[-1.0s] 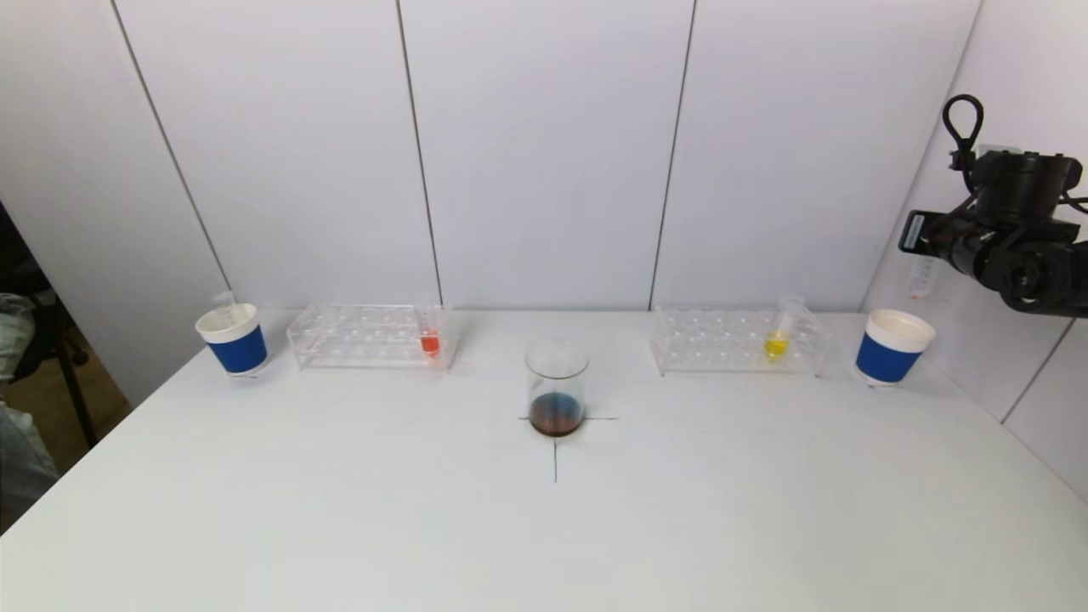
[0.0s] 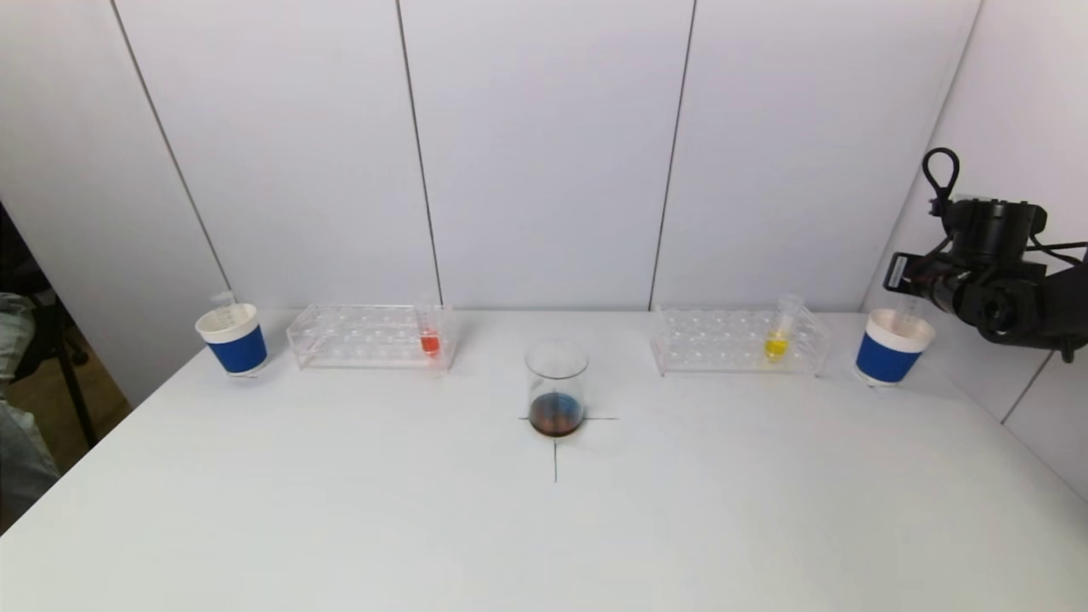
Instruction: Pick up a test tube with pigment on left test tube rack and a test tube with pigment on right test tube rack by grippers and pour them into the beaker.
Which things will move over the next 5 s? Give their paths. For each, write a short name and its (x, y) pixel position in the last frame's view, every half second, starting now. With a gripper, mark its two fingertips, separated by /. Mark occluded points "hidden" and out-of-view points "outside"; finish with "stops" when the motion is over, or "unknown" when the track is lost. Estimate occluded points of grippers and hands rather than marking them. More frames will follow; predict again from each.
clear empty test tube: (909, 299) (903, 320) (903, 321) (901, 325) (897, 331) (889, 335) stops
robot's right gripper: (912, 262)/(931, 265) (908, 279)/(927, 283) (908, 281)/(928, 285) (910, 279)/(929, 283) (898, 275)/(943, 284) (883, 272)/(962, 288) (882, 259)/(964, 275) (868, 234)/(960, 248) (965, 235)/outside (1051, 322)/outside outside

